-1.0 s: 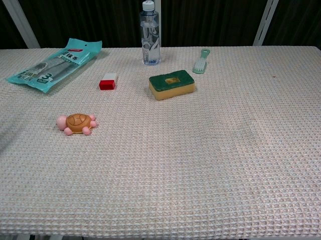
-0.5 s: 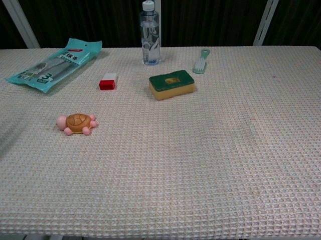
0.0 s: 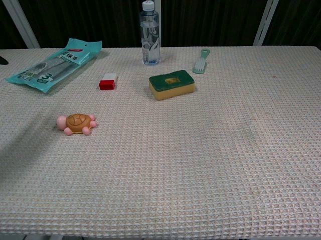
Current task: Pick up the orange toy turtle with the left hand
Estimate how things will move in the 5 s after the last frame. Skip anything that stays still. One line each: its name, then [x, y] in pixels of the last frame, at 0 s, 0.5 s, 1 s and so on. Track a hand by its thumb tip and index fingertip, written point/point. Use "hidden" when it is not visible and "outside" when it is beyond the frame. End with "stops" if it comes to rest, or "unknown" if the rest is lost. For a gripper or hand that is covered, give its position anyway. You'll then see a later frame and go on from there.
orange toy turtle: [77, 124] [77, 124] [77, 124] [77, 124] [75, 124] [73, 123] [69, 126] [64, 130] [63, 128] stops
left robot hand: [0, 113]/[8, 64] [60, 130]/[82, 89] [70, 135]/[88, 104] [73, 136]/[87, 111] [76, 132]/[83, 115] [76, 130]/[79, 115] [71, 133]/[76, 117] [63, 137]/[73, 120] [66, 132]/[70, 119] [68, 129]/[70, 117] [68, 130]/[69, 118]

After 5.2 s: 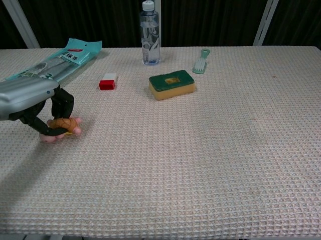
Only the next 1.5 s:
orange toy turtle: [62, 128] [65, 122] [77, 128] [77, 128]
left robot hand: [67, 130]/[67, 119] [63, 124]/[65, 105] [41, 125]/[64, 73] outside

